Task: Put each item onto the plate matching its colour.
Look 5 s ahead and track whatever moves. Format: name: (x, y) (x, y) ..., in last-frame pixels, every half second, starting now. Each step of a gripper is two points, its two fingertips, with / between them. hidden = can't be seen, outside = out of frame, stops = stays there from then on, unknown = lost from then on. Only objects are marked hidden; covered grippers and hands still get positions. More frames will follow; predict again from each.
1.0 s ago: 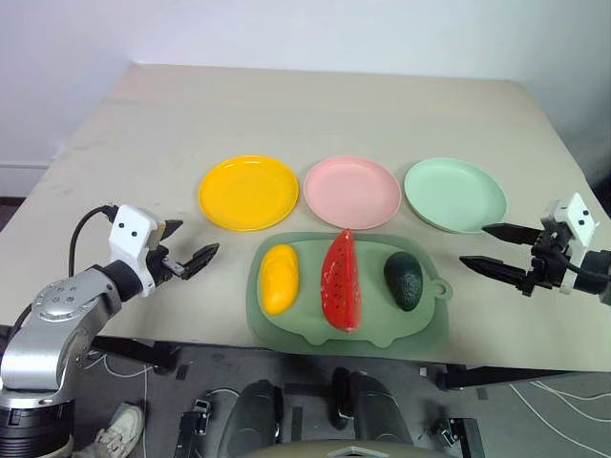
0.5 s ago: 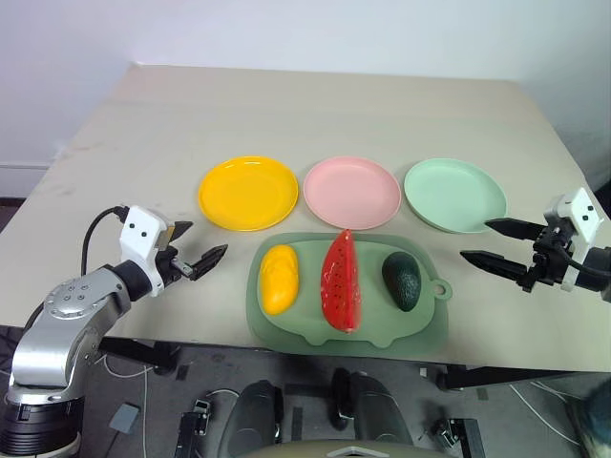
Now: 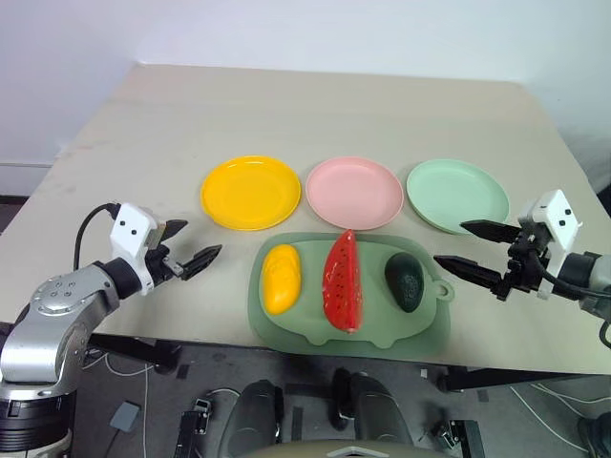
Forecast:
dark green avocado: (404, 281) (404, 281) (397, 274) (386, 262) (383, 250) (381, 249) (384, 251) (384, 250) (381, 249) hidden hidden
left gripper: (188, 221)/(222, 245) (194, 227)/(226, 249) (204, 236)/(235, 260) (214, 248)/(243, 276) stops
right gripper: (459, 224)/(432, 257) (433, 240)/(401, 263) (421, 253)/(397, 270) (411, 262)/(401, 274) (432, 215)/(417, 229) (407, 214)/(391, 239) (397, 222)/(380, 248) (392, 231)/(374, 251) (384, 234)/(365, 251) (382, 221)/(364, 240) (374, 207)/(355, 230)

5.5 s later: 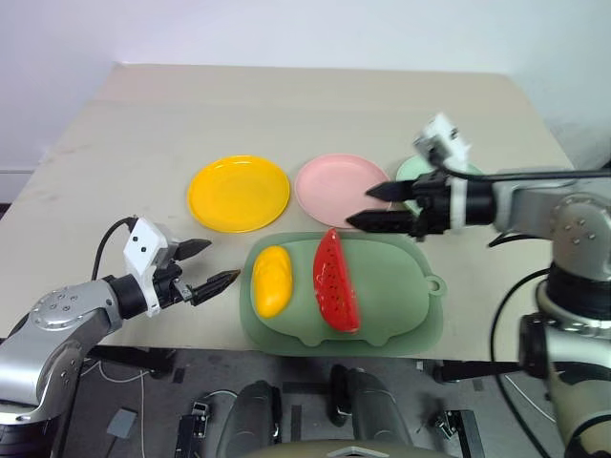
red watermelon slice: (340, 283) (348, 272) (357, 258) (358, 208) (345, 177) (355, 180) stops
yellow mango: (278, 280) (278, 280) (278, 280) (278, 280) (278, 280) (278, 279) (280, 275) (277, 253) (264, 205) (249, 194) (246, 194)
left gripper: (212, 241)/(241, 270) (214, 241)/(243, 270) (213, 243)/(241, 271) (213, 242)/(242, 271) (215, 240)/(244, 270) (251, 244)/(285, 270) (269, 260)/(297, 286) (262, 250)/(286, 272) (252, 200)/(276, 224) (243, 183)/(265, 207) (231, 176)/(266, 198)
right gripper: (365, 193)/(345, 220) (350, 223)/(334, 247) (357, 234)/(343, 255) (356, 196)/(345, 217) (340, 165)/(329, 191) (359, 142)/(341, 185) (367, 240)/(368, 290) (363, 248)/(358, 294) (366, 247)/(359, 292) (379, 243)/(367, 285) (404, 232)/(390, 270)

